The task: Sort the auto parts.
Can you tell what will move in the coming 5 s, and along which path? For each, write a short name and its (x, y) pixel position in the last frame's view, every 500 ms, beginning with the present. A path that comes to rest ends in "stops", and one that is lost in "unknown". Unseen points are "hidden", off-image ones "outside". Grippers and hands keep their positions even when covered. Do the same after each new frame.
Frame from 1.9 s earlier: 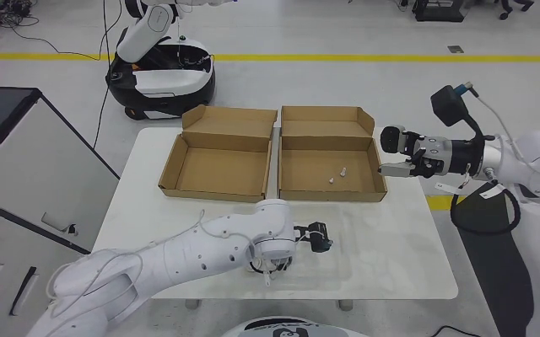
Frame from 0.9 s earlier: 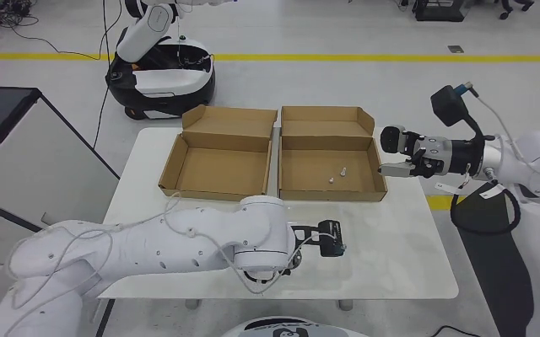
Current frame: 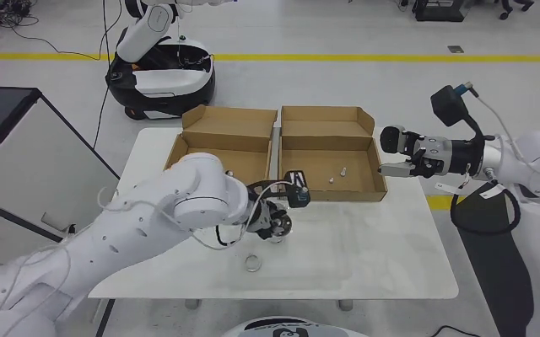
metal flange with bolt holes: (281, 224) (266, 222) (265, 222) (263, 222) (243, 196) (232, 186) (206, 183) (168, 168) (202, 185) (155, 191) (167, 196)
robot's left gripper: (276, 223) (257, 219) (254, 218) (252, 217) (237, 190) (220, 179) (202, 183) (169, 172) (197, 185) (158, 191) (159, 197)

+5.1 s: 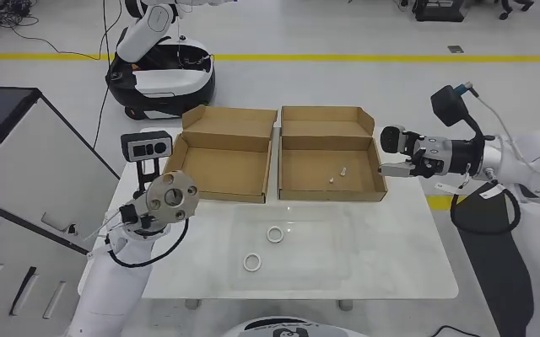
metal flange with bolt holes: (172, 197) (197, 192) (162, 182) (155, 181) (155, 181) (234, 152) (240, 115) (241, 131) (243, 133) (243, 135) (240, 152)
robot's left gripper: (171, 197) (192, 193) (158, 185) (156, 184) (156, 184) (225, 155) (231, 119) (234, 133) (237, 131) (237, 135) (236, 151)

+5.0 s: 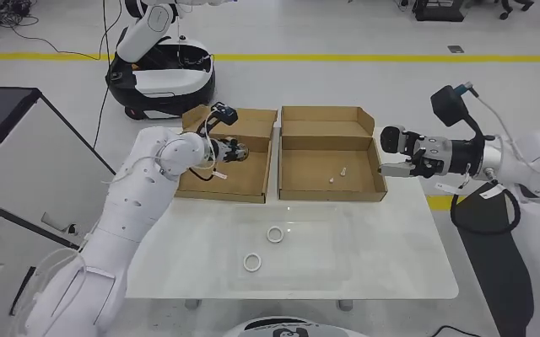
metal flange with bolt holes: (240, 152) (241, 162) (239, 166) (239, 172) hidden hidden (239, 172) (239, 172) hidden (239, 172) (239, 172)
robot's left gripper: (236, 151) (238, 160) (236, 164) (236, 169) (236, 161) (249, 174) (264, 192) (267, 198) (281, 214) (280, 231) (273, 233)

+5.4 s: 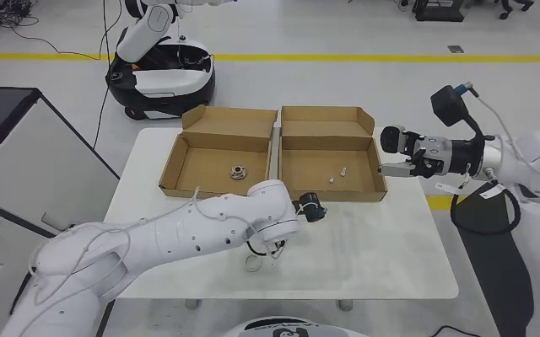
white ring: hidden hidden hidden hidden hidden hidden hidden hidden hidden (269, 225) (272, 208)
robot's left gripper: (275, 232) (275, 231) (275, 230) (275, 235) (276, 241) (275, 241) (275, 241) (274, 244) (275, 237) (260, 218) (257, 215)

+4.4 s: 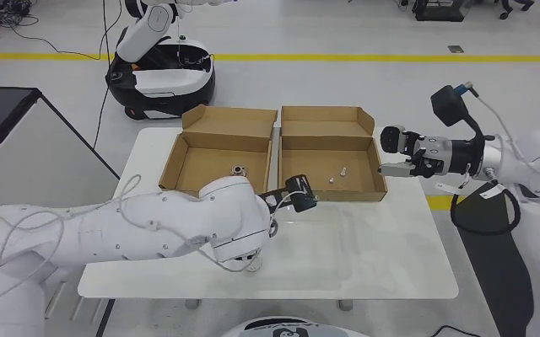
white ring: (268, 227) (271, 210) (267, 200) (253, 200) (237, 200) (217, 202) (194, 198) (163, 191) (186, 176) (168, 172) (132, 171)
robot's left gripper: (263, 220) (255, 216) (259, 188) (250, 196) (232, 195) (224, 195) (205, 191) (180, 186) (203, 170) (192, 169) (142, 164)

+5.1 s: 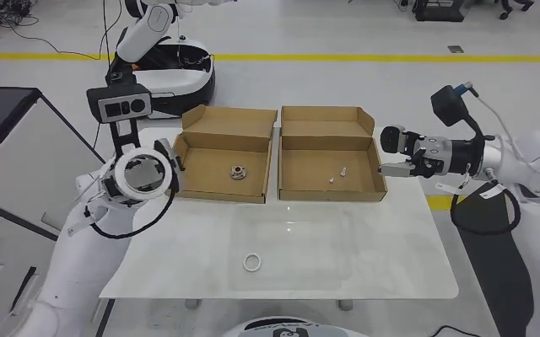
white ring: (143, 174) (178, 181) (143, 173) (143, 173) (209, 145) (263, 111) (281, 87) (279, 100) (271, 111) (252, 121) (241, 128)
robot's left gripper: (163, 169) (190, 176) (161, 168) (161, 168) (224, 148) (265, 111) (276, 93) (269, 113) (266, 114) (247, 125) (225, 139)

